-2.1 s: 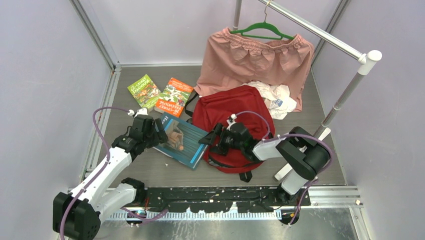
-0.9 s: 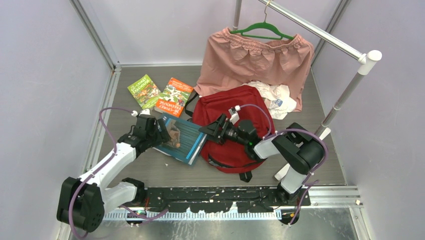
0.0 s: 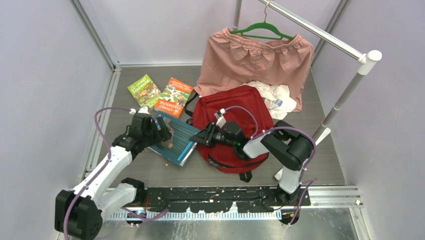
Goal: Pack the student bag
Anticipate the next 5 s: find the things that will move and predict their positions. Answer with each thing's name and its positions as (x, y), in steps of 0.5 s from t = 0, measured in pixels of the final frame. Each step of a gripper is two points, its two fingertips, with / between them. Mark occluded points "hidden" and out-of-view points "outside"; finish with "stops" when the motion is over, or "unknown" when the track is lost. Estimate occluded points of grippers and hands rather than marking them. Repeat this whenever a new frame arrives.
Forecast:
teal Humor book: (174, 138) (189, 130) (204, 152) (201, 164) (200, 160) (192, 156) (200, 149) (196, 164) (192, 168) (191, 168) (176, 149)
robot's left gripper: (156, 139)/(170, 134) (152, 130)/(167, 125) (160, 138)/(174, 136) (167, 132)/(177, 139) (178, 122)/(188, 128) (163, 122)/(175, 135) (152, 114)/(170, 125) (174, 106)/(185, 123) (194, 139)/(199, 155) (197, 152)/(199, 160) (185, 146)/(188, 151)
robot's right gripper: (190, 139)/(192, 141) (212, 134)/(213, 135) (228, 154)/(231, 153) (231, 160)/(231, 158) (226, 166)/(228, 164) (225, 164)/(226, 162) (229, 163)/(231, 161) (227, 171)/(229, 169) (225, 174)/(226, 171) (226, 172)/(228, 168) (226, 156)/(240, 143)

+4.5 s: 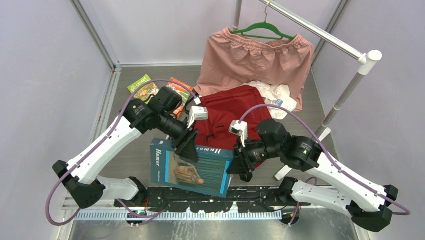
teal Humor book: (191, 168) (175, 148) (176, 131) (187, 123) (205, 124) (244, 128) (283, 139) (282, 141) (274, 149) (255, 163) (233, 175)
robot's left gripper: (197, 152)/(199, 160) (183, 144)/(186, 149) (169, 124)/(174, 122) (174, 115)/(177, 112) (178, 113)/(181, 109) (184, 122)/(198, 123) (211, 152)/(218, 162) (216, 155)/(220, 165) (221, 152)/(221, 152) (214, 107)/(214, 107) (214, 101)/(214, 101)
robot's right gripper: (226, 171)/(228, 167) (227, 154)/(241, 142) (214, 147)/(226, 144) (203, 140)/(205, 140) (200, 137)/(200, 137) (247, 141)/(248, 141) (285, 153)/(286, 153) (285, 154)/(286, 154) (281, 161)/(282, 161) (265, 179)/(266, 178) (242, 183)/(243, 183)

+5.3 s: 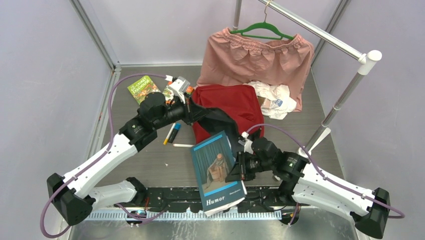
teal Humor book: (218, 173) (233, 160) (234, 156) (238, 158) (239, 158) (236, 157) (226, 146) (225, 138) (230, 139) (231, 140) (230, 135)
robot's left gripper: (208, 110)/(208, 110) (202, 118)/(202, 118) (202, 123)/(202, 123) (203, 124)/(203, 124) (205, 124)/(205, 124) (208, 126)/(209, 126) (210, 127)/(211, 127) (211, 130)/(211, 130) (211, 129)/(211, 129) stops
robot's right gripper: (226, 180)/(227, 180) (240, 168)/(241, 168) (234, 163)/(243, 165) (251, 155)/(272, 158) (256, 167)/(273, 173) (241, 177)/(254, 185) (237, 168)/(238, 168) (234, 155)/(237, 156) (248, 154)/(257, 156) (246, 176)/(246, 176) (238, 167)/(238, 167)

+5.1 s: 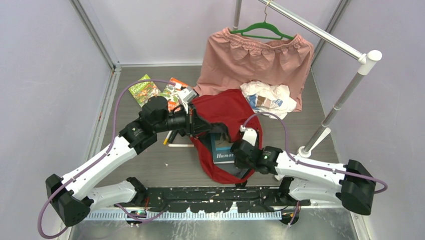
robot's left gripper: (213, 126)/(213, 127) (212, 127)/(212, 128) (211, 127)/(211, 128) (211, 128)/(211, 128) (211, 130)/(211, 131) (214, 135)/(214, 135) (224, 141)/(224, 141) (222, 137)/(227, 144) (194, 115)/(209, 121) (161, 131)/(176, 122) (163, 124)/(174, 114)
robot's right gripper: (236, 161)/(236, 161) (234, 145)/(234, 145) (234, 158)/(247, 165) (229, 161)/(239, 172) (231, 156)/(239, 168) (232, 153)/(235, 157) (229, 139)/(232, 143) (248, 145)/(255, 152) (261, 153)/(271, 160) (248, 142)/(260, 148) (248, 140)/(260, 145)

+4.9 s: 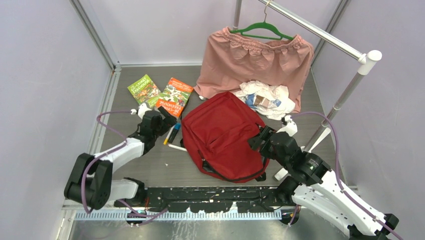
orange Treehouse book: (174, 97) (175, 95) (176, 93) (171, 79) (193, 134) (198, 161) (198, 171) (197, 173) (190, 172) (196, 170) (209, 167)
robot's left gripper: (161, 128)/(174, 118) (168, 115)/(174, 106) (171, 109)/(172, 109) (156, 90)/(158, 89) (172, 120)/(173, 121) (175, 121)/(175, 121) (176, 133)/(176, 133) (175, 152)/(175, 152) (174, 156)/(175, 156) (171, 144)/(177, 141) (178, 141)/(185, 138)
robot's right gripper: (248, 140)/(260, 145) (248, 139)/(260, 144) (249, 138)/(261, 144) (247, 138)/(260, 143) (228, 137)/(244, 138) (219, 144)/(230, 143) (215, 159)/(228, 160) (207, 178)/(221, 177) (206, 180)/(208, 180) (214, 170)/(217, 168) (232, 165)/(234, 162)

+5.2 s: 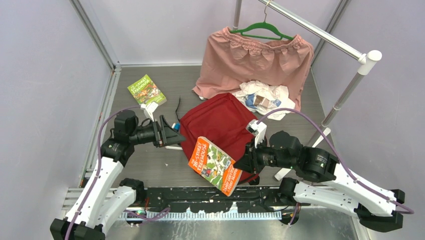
orange Treehouse book: (215, 166) (229, 179) (244, 190) (244, 190) (244, 190) (250, 192) (248, 189) (233, 176) (205, 156) (193, 156) (191, 158)
robot's left gripper: (180, 141)/(186, 138) (188, 150)/(193, 149) (186, 149)/(193, 148) (197, 161)/(205, 162) (218, 183)/(229, 187) (227, 181)/(237, 185) (235, 182)/(236, 182) (213, 165)/(214, 165) (184, 152)/(186, 153) (170, 154)/(172, 155) (170, 155)/(172, 156)
robot's right gripper: (234, 165)/(237, 162) (233, 162)/(235, 160) (228, 160)/(228, 160) (224, 171)/(239, 167) (227, 169)/(243, 167) (235, 170)/(251, 170) (234, 169)/(250, 170) (239, 159)/(256, 160) (230, 160)/(246, 157) (215, 167)/(227, 164) (203, 164)/(211, 160)

